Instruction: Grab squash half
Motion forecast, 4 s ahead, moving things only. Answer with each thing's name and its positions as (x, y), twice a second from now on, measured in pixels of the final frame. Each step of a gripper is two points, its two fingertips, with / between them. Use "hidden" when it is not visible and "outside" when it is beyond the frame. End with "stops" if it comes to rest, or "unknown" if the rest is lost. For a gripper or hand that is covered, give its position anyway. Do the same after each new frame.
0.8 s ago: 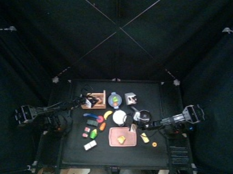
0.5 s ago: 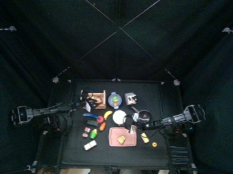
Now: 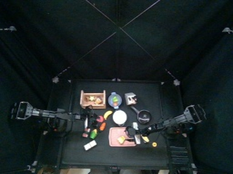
robot's left gripper: (100, 118)/(100, 125) (102, 125)/(100, 133) stops
robot's right gripper: (126, 141)/(125, 132) (124, 142)/(122, 134) (123, 145)/(121, 137) (123, 146)/(121, 137) (123, 146)/(121, 137) (122, 145)/(120, 137) (121, 143)/(120, 136) stops

